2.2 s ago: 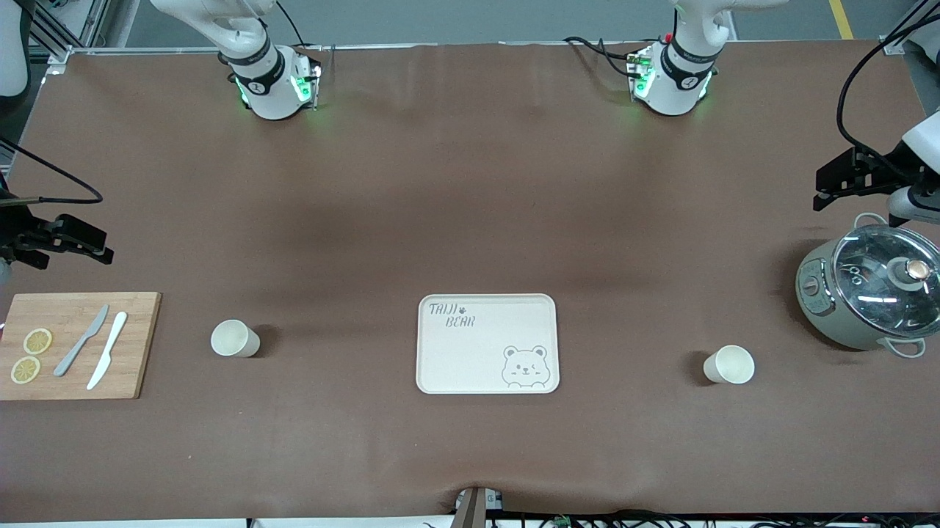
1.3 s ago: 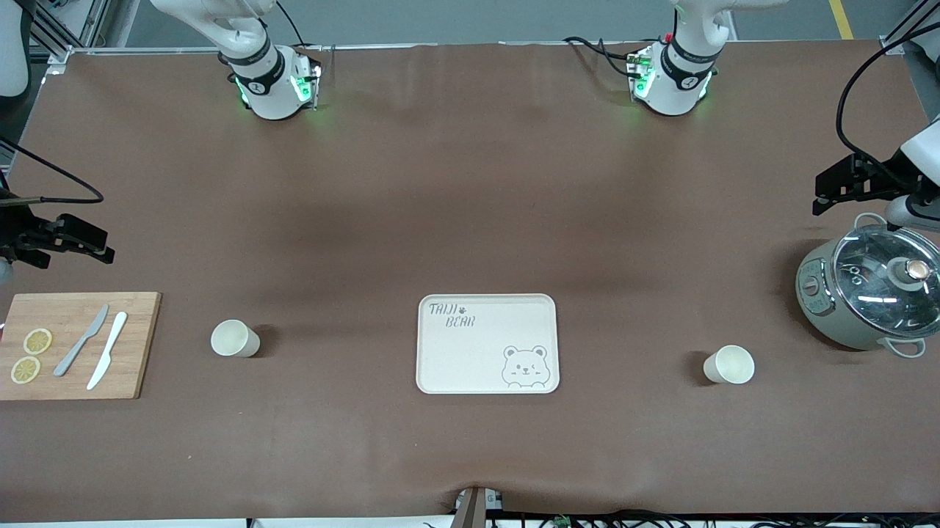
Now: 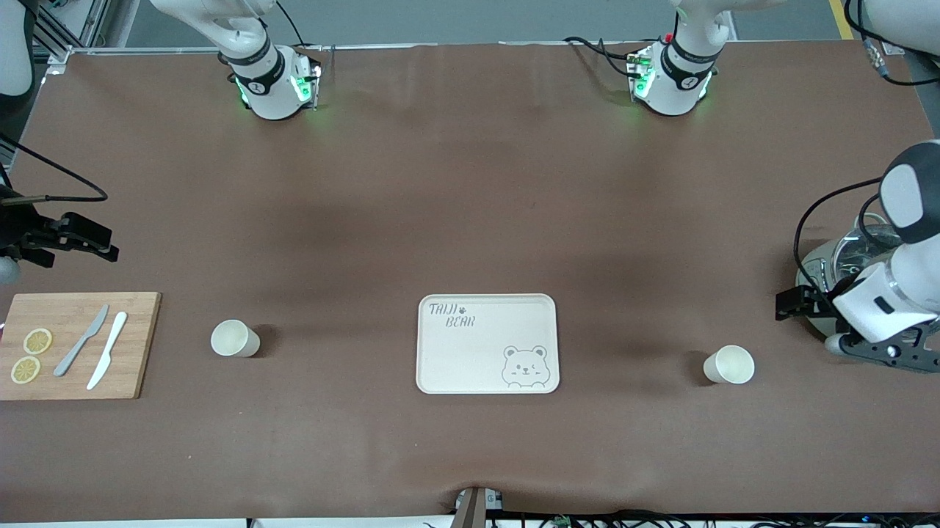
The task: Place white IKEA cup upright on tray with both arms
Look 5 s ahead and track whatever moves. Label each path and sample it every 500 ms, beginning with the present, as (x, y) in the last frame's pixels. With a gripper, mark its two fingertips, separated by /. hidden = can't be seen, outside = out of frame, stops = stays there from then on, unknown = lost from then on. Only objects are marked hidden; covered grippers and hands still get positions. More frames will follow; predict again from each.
white cup: (728, 365) (728, 365) (728, 365) (728, 365) (728, 365) (728, 365) (728, 365) (730, 366) (713, 370) (684, 371) (629, 362)
robot's left gripper: (779, 317)/(834, 328) (759, 338)/(809, 350) (751, 334)/(797, 346) (745, 337)/(789, 350) (739, 346)/(783, 360) (737, 355)/(780, 369) (734, 364)/(776, 377) (743, 372)/(761, 376) (747, 376)/(749, 377) (696, 375)/(698, 375) (642, 362)/(644, 362)
robot's right gripper: (56, 262)/(115, 256) (70, 275)/(129, 266) (124, 320)/(175, 308) (142, 346)/(186, 326) (165, 356)/(204, 332) (185, 362)/(221, 336) (194, 366)/(228, 337) (198, 368)/(231, 340) (202, 369)/(235, 341) (213, 365)/(231, 348) (223, 357)/(225, 355)

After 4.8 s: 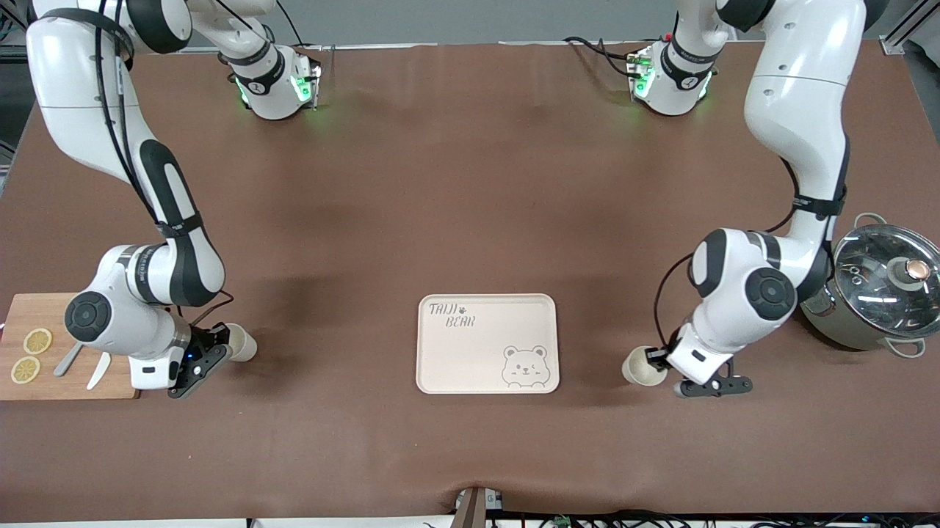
white cup: (235, 343) (235, 343) (244, 330) (277, 306) (350, 297) (396, 310) (442, 322) (448, 332) stops
white cup: (645, 367) (596, 352) (563, 337) (540, 328) (536, 326) stops
robot's left gripper: (659, 368)/(661, 368) (609, 351)/(611, 350) (571, 334)/(573, 334) (552, 324)/(554, 323) (546, 323)/(548, 323) (544, 326)/(546, 325) (543, 326)/(545, 325) (539, 330)/(558, 326) (527, 335)/(566, 323) (559, 337)/(601, 320) (668, 341)/(716, 329)
robot's right gripper: (223, 357)/(225, 355) (223, 357)/(224, 356) (226, 342)/(227, 341) (253, 313)/(255, 312) (353, 289)/(355, 289) (403, 304)/(405, 304) (432, 319)/(434, 320) (434, 332)/(435, 332) (439, 332)/(441, 333) (432, 332)/(444, 336) (413, 330)/(451, 342)

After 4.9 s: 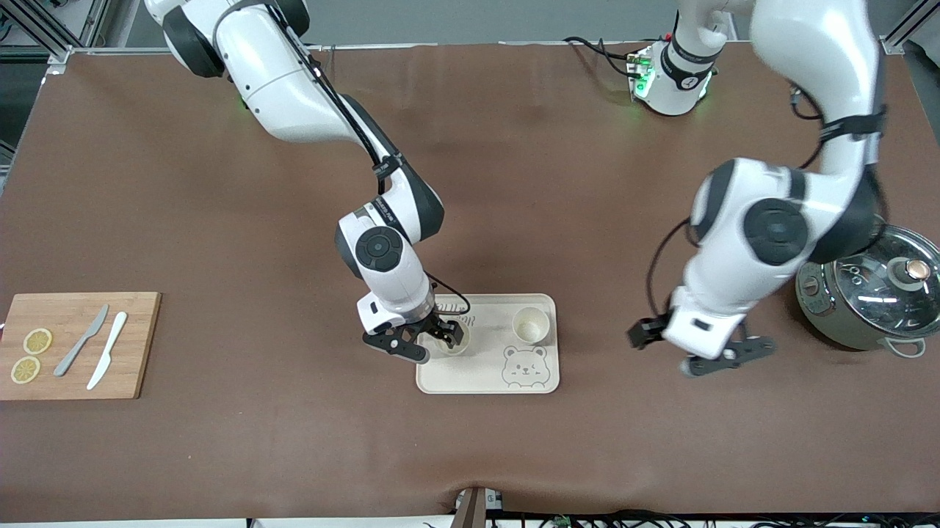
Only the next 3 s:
robot's left gripper: (642, 344)/(689, 330) (744, 334)/(796, 324) (774, 304)/(831, 303) (780, 236)/(844, 235) (788, 206)/(852, 206) (800, 206)/(865, 207) (798, 196)/(864, 204)
robot's right gripper: (416, 332)/(451, 343) (384, 295)/(428, 309) (290, 254)/(340, 264) (118, 235)/(173, 235) (37, 212)/(94, 208) (45, 218)/(102, 214) (46, 219)/(103, 215)

